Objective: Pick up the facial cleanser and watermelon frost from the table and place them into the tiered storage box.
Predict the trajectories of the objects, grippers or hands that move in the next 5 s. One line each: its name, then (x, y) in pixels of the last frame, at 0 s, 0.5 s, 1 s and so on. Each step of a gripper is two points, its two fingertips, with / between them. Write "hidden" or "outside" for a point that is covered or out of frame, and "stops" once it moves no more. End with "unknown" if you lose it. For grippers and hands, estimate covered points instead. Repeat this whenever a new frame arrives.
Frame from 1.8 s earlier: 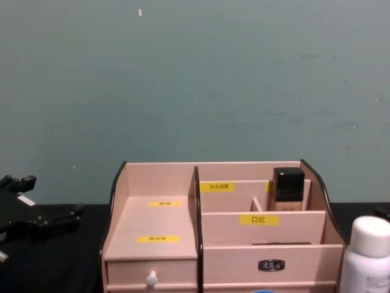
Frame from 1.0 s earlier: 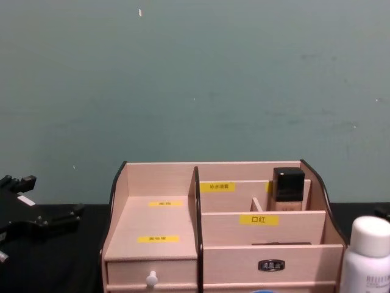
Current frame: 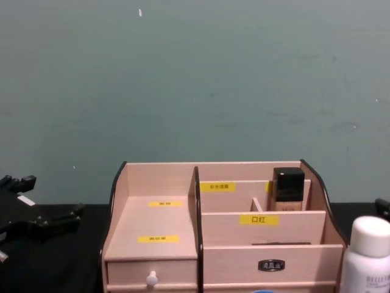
white spray bottle: (365, 283) (365, 283) (365, 283) (365, 283) (365, 283) (365, 283) (365, 283) (365, 283) (367, 278) (366, 251) (317, 179)
robot's right gripper: (382, 206)/outside outside outside (384, 282)/outside outside (337, 282)/(380, 253) (324, 281)/(366, 252) (329, 275)/(360, 255) (333, 273)/(358, 256) (333, 238)/(359, 221) (287, 165)/(312, 151)

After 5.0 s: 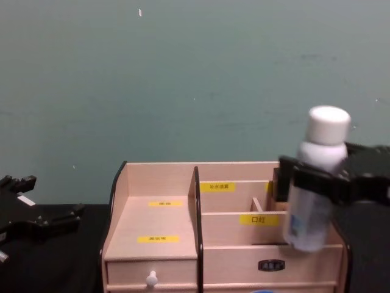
white spray bottle: (317, 179) (263, 138) (235, 140) (236, 148) (233, 164) (230, 180) (226, 186) (224, 190) stops
robot's right gripper: (287, 165)/(312, 151) (234, 124)/(260, 112) (210, 126)/(233, 116) (210, 133)/(233, 123) (208, 150)/(231, 140) (204, 172)/(226, 161) (201, 172)/(230, 158) (208, 160)/(246, 140) (243, 191)/(285, 167) (248, 289)/(301, 258) outside

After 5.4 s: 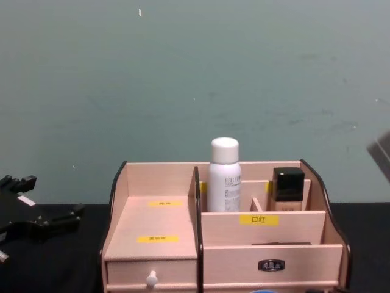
clear jar with blue lid: (261, 292) (261, 292) (261, 292) (261, 292) (260, 292) (257, 292) (232, 275) (179, 232) (158, 211) (156, 211) (156, 213)
robot's right gripper: outside outside outside outside outside outside outside/(261, 272) (163, 226)/(201, 206) (141, 204)/(177, 186) (144, 202)/(178, 186) (142, 205)/(177, 189)

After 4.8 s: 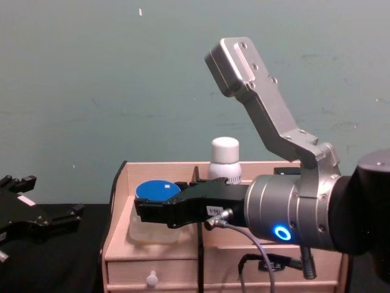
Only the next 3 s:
robot's right gripper: (142, 206)/(177, 190) (138, 207)/(182, 187) (145, 177)/(195, 153) (240, 116)/(292, 92) (343, 119)/outside (366, 166)/outside (363, 176)/outside

